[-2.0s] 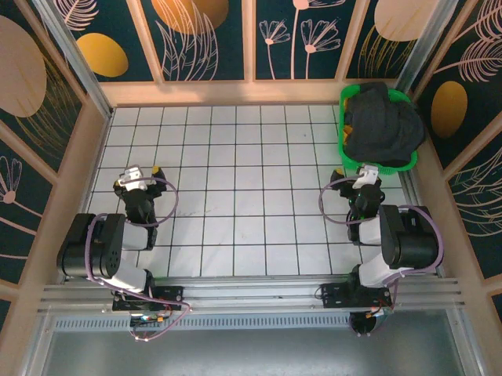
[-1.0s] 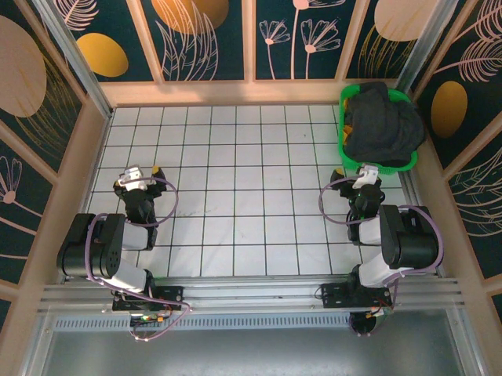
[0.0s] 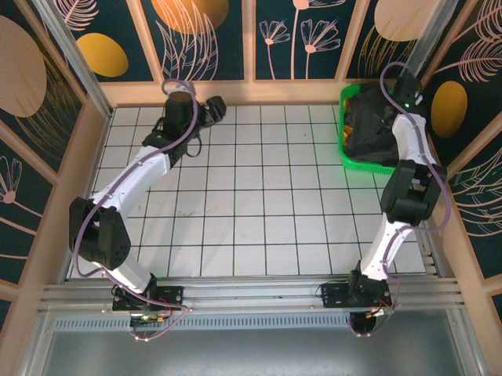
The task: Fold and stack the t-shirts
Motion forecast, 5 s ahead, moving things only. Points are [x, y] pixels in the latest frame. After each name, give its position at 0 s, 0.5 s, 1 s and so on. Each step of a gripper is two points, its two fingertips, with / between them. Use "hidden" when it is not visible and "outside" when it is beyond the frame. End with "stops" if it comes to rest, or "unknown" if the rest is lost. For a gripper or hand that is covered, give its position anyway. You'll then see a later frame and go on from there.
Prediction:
dark grey t-shirt: [375, 125] [375, 125] [371, 106] [298, 69] [225, 158] [222, 162] [222, 159] [224, 150] [225, 157] [220, 172] [219, 172]
robot's left gripper: [197, 111]/[217, 101] [219, 120]/[227, 117] [219, 120]/[226, 117] [201, 122]/[211, 117] [165, 133]/[180, 124] [196, 182]/[214, 171] [194, 188]/[195, 187] [182, 147]/[182, 147] [168, 144]/[168, 144] [181, 165]/[190, 160] [217, 217]/[222, 211]
robot's right gripper: [380, 110]/[396, 123] [385, 114]/[385, 114] [379, 72]/[379, 72] [314, 24]/[314, 24] [215, 103]/[229, 106] [270, 140]/[283, 145] [261, 156]/[261, 156] [280, 127]/[280, 127] [273, 176]/[273, 176] [271, 188]/[282, 191] [272, 169]/[282, 173]

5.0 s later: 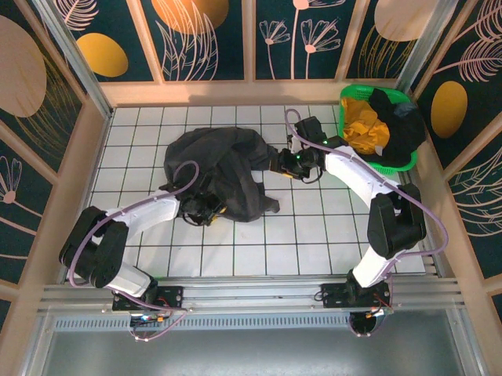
dark grey t-shirt: [219, 172] [219, 172] [219, 172] [219, 171] [220, 169] [220, 169] [220, 169] [218, 168] [208, 166] [203, 167] [200, 161]
robot's left gripper: [216, 217]/[222, 210] [234, 219]/[238, 213] [225, 217]/[231, 209] [217, 224]/[221, 216] [227, 222]/[231, 214] [240, 217]/[244, 210] [240, 215]/[244, 209] [219, 204]/[219, 204] [163, 190]/[163, 190] [155, 189]/[155, 189] [143, 165]/[143, 165]
robot's right gripper: [272, 169]/[282, 173] [274, 175]/[284, 178] [278, 175]/[287, 178] [248, 206]/[260, 202] [259, 195]/[259, 195] [257, 197]/[257, 197] [257, 196]/[257, 196] [254, 198]/[260, 199] [268, 172]/[278, 177] [264, 165]/[270, 168] [272, 159]/[272, 159]

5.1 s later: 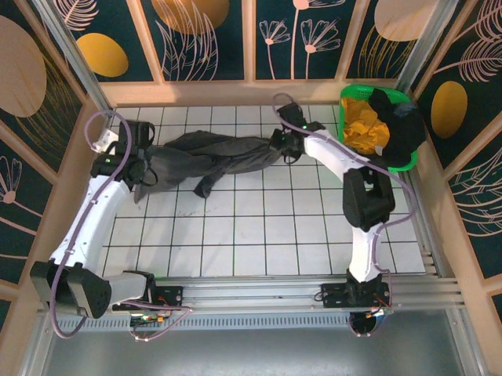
dark grey t-shirt: [200, 159] [213, 159] [225, 158] [231, 158] [232, 158] [233, 158] [234, 158] stops
robot's left gripper: [137, 153]/[137, 153] [123, 140]/[123, 140] [135, 149]/[135, 149] [140, 156]/[140, 156] [140, 156]/[140, 156] [141, 156]/[141, 156] [149, 156]/[149, 156] [142, 159]/[142, 159] [136, 158]/[136, 158] stops
robot's right gripper: [277, 148]/[277, 148] [314, 112]/[314, 112] [288, 109]/[297, 113] [289, 161]/[298, 165] [286, 166]/[290, 167] [293, 164]/[293, 164] [303, 155]/[303, 155] [273, 160]/[283, 161] [296, 181]/[305, 189] [284, 182]/[291, 190] [288, 182]/[288, 182]

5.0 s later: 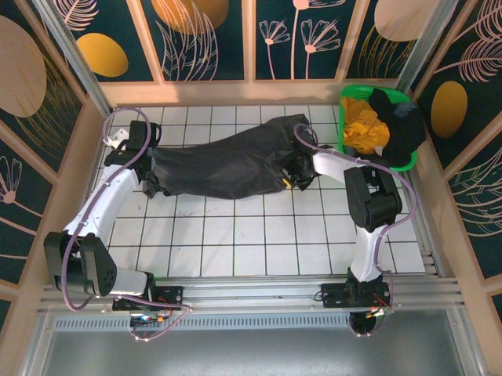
dark grey t-shirt: [234, 162] [224, 157] [220, 127] [217, 95] [211, 70] [208, 72] [220, 159] [220, 161] [222, 164] [229, 179] [233, 182]
robot's left gripper: [138, 157]/[138, 157] [140, 152]/[140, 152] [128, 89]/[128, 89] [67, 33]/[67, 33] [125, 51]/[125, 51] [91, 57]/[91, 57] [140, 182]/[150, 168] [151, 172]/[157, 162] [168, 198]/[173, 189] [162, 226]/[166, 217] [155, 158]/[159, 149]
robot's right gripper: [287, 182]/[288, 182] [303, 147]/[303, 147] [326, 73]/[327, 74] [374, 21]/[374, 21] [330, 20]/[330, 20] [357, 50]/[357, 50] [325, 169]/[335, 179] [298, 154]/[306, 159] [294, 159]/[300, 162] [311, 193]/[318, 198] [303, 157]/[312, 162]

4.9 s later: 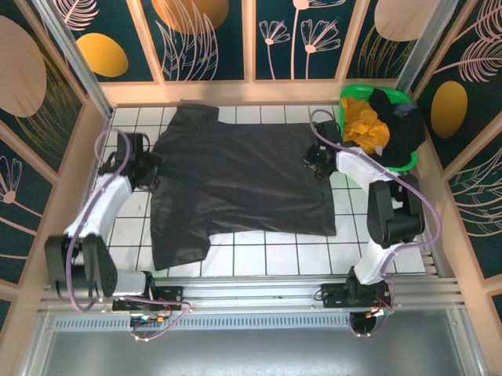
dark grey t-shirt: [233, 182] [233, 180] [234, 173] [235, 168] stops
robot's left gripper: [154, 173]/[157, 162] [170, 150]/[173, 144] [172, 129]/[179, 119] [163, 144]/[173, 133] [169, 245]/[184, 234] [165, 257]/[177, 248] [174, 245]/[174, 245] [183, 213]/[183, 213] [174, 221]/[174, 221] [163, 235]/[163, 235] [167, 233]/[167, 233]
robot's right gripper: [307, 162]/[315, 168] [299, 155]/[307, 160] [299, 137]/[307, 143] [305, 135]/[316, 142] [299, 170]/[312, 176] [297, 171]/[309, 177] [313, 181]/[324, 188] [337, 207]/[345, 215] [335, 208]/[340, 213] [339, 210]/[339, 210] [338, 215]/[338, 215]

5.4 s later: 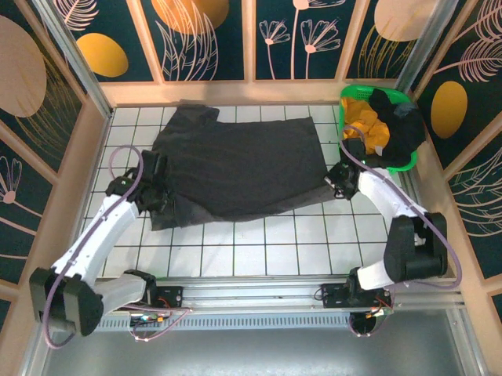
dark grey t-shirt: [234, 168] [231, 163] [230, 159] [230, 159] [230, 158] [230, 157] [230, 157] [228, 158] [226, 164] [224, 175] [224, 176]
robot's left gripper: [166, 192]/[166, 192] [159, 160]/[159, 160] [162, 155]/[162, 155] [163, 154]/[163, 154] [159, 153]/[169, 147] [136, 203]/[146, 189] [147, 210]/[151, 197] [145, 199]/[145, 199] [135, 207]/[135, 207] [126, 222]/[131, 213] [153, 187]/[160, 175]
robot's right gripper: [333, 186]/[333, 186] [325, 160]/[325, 161] [323, 158]/[323, 159] [325, 160]/[326, 160] [322, 153]/[326, 157] [321, 164]/[330, 170] [318, 181]/[328, 187] [324, 185]/[327, 187] [324, 196]/[324, 196] [321, 214]/[328, 218] [285, 184]/[294, 188]

